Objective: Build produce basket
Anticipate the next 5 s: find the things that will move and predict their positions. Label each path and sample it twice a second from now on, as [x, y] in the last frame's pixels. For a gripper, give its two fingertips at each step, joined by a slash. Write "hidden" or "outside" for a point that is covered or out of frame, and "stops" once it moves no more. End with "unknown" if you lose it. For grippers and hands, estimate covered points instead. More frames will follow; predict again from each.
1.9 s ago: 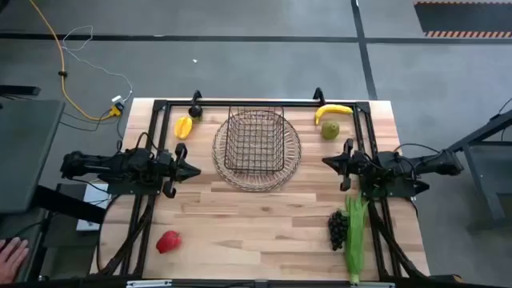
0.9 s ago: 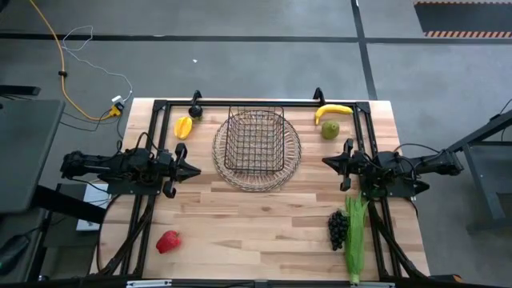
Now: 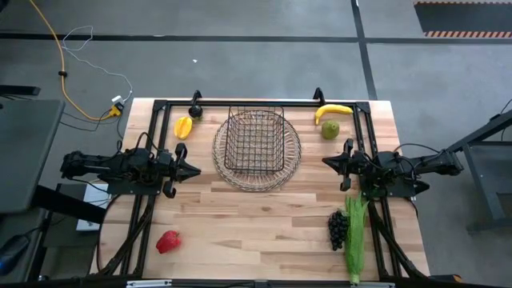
robot's left gripper: [201, 172]/[200, 173] [201, 172]/[200, 173] [195, 165]/[195, 167] [181, 132]/[181, 133] [182, 108]/[186, 113] [180, 115]/[193, 122] [170, 118]/[184, 122] [171, 124]/[184, 125] [171, 123]/[184, 123] [174, 127]/[186, 127] [178, 126]/[183, 126]

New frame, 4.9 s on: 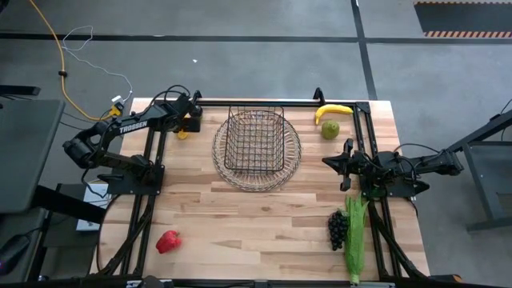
yellow starfruit: [183, 126] [183, 124] [196, 116] [212, 115] [226, 117] [235, 119] [238, 122] [239, 126] [239, 127] [241, 124] [251, 125]
robot's left gripper: [177, 126]/[184, 126] [181, 125]/[182, 125] [190, 116]/[191, 117] [207, 115]/[207, 115] [221, 119]/[222, 119] [232, 120]/[232, 121] [232, 124]/[233, 124] [233, 129]/[233, 129] [233, 127]/[233, 127] [236, 120]/[236, 120] [249, 124]/[249, 124]

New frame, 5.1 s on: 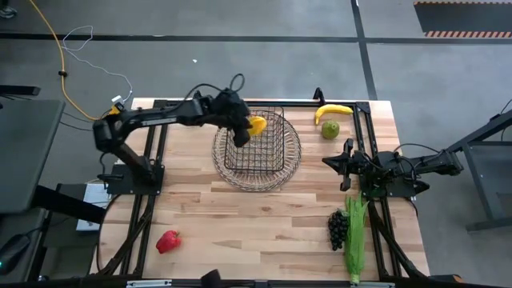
robot's left gripper: [250, 126]/[251, 126] [250, 128]/[250, 129] [249, 127]/[249, 130] [248, 121]/[251, 131] [260, 105]/[264, 115] [235, 113]/[237, 125] [209, 124]/[209, 136] [213, 136]/[214, 144] stops
robot's right gripper: [322, 160]/[322, 160] [322, 160]/[322, 160] [322, 160]/[322, 160] [322, 160]/[322, 160] [322, 160]/[322, 160] [322, 160]/[322, 160] [336, 146]/[336, 146] [338, 136]/[338, 136] [337, 124]/[340, 122] [336, 122]/[350, 120] [326, 127]/[340, 125]

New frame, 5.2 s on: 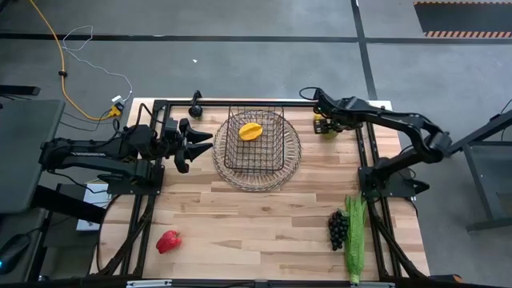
green pear: [330, 130] [330, 130] [332, 125] [326, 124] [314, 126] [298, 127] [272, 125] [267, 128] stops
robot's right gripper: [326, 130]/[339, 127] [327, 129]/[338, 127] [330, 129]/[336, 128] [327, 117]/[332, 115] [317, 133]/[319, 129] [309, 128]/[310, 125] [276, 128]/[278, 124] [270, 130]/[272, 126] [270, 132]/[272, 126] [271, 129]/[276, 116] [288, 138]/[295, 126]

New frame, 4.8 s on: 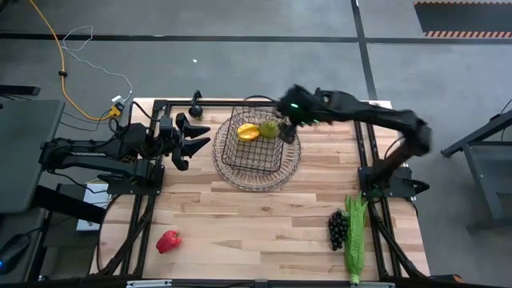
dark grape bunch: [338, 230] [338, 230] [338, 230] [338, 230] [338, 230] [338, 230] [338, 230] [337, 228] [322, 216] [288, 176] [280, 145]
robot's right gripper: [279, 128]/[285, 116] [300, 140]/[304, 128] [303, 136]/[306, 125] [313, 174]/[319, 169] [333, 211]/[346, 206] [329, 218]/[338, 209] [330, 219]/[334, 214] [332, 216]/[333, 216] [312, 205]/[312, 205] [297, 171]/[297, 171] [288, 137]/[288, 137]

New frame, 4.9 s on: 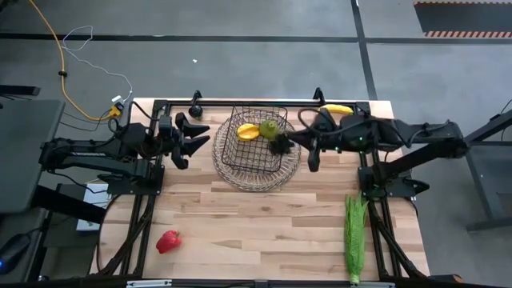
dark grape bunch: [281, 144] [279, 147] [277, 150] [262, 146] [265, 144] [266, 140] [264, 138] [258, 135] stops
robot's right gripper: [289, 137]/[289, 137] [287, 135]/[287, 135] [268, 132]/[268, 132] [257, 134]/[257, 134] [260, 135]/[260, 135] [264, 132]/[264, 132] [264, 132]/[264, 131] [265, 134]/[270, 126] [295, 135]/[300, 124] [303, 143]/[305, 135] [305, 143]/[306, 135]

